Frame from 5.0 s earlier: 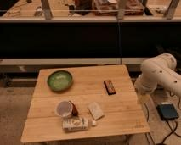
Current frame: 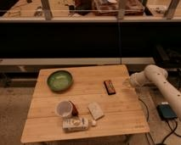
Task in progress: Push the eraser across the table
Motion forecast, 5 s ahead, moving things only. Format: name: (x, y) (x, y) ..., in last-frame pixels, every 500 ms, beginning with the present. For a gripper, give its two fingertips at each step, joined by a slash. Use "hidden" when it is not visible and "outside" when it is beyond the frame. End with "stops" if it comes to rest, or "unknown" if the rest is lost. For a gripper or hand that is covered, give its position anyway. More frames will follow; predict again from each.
robot's right gripper: (122, 85)/(122, 82) (122, 84)/(122, 82) (121, 84)/(121, 82) (120, 84)/(120, 82) (119, 84)/(119, 82) (119, 85)/(119, 82) (118, 85)/(118, 83) (117, 85)/(117, 83) (117, 85)/(117, 83) (116, 85)/(116, 83) (115, 85)/(115, 83)

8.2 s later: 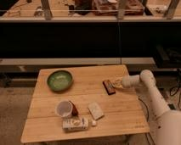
black eraser with orange label: (109, 87) (109, 87) (108, 87) (106, 89) (103, 90) (100, 90) (97, 90) (94, 91) (91, 91) (88, 91) (85, 91)
robot's right gripper: (112, 84)/(112, 82) (112, 84)/(112, 82) (111, 85)/(111, 82) (110, 86)/(109, 83) (108, 87)/(107, 86) (104, 88)/(104, 87) (98, 91)/(98, 90) (97, 91)/(97, 90) (92, 92)/(91, 91) (85, 92)/(85, 91) (82, 92)/(81, 91)

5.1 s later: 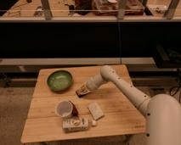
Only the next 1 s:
robot's right gripper: (80, 92)/(79, 91) (77, 91)/(77, 90) (81, 88)/(81, 87)

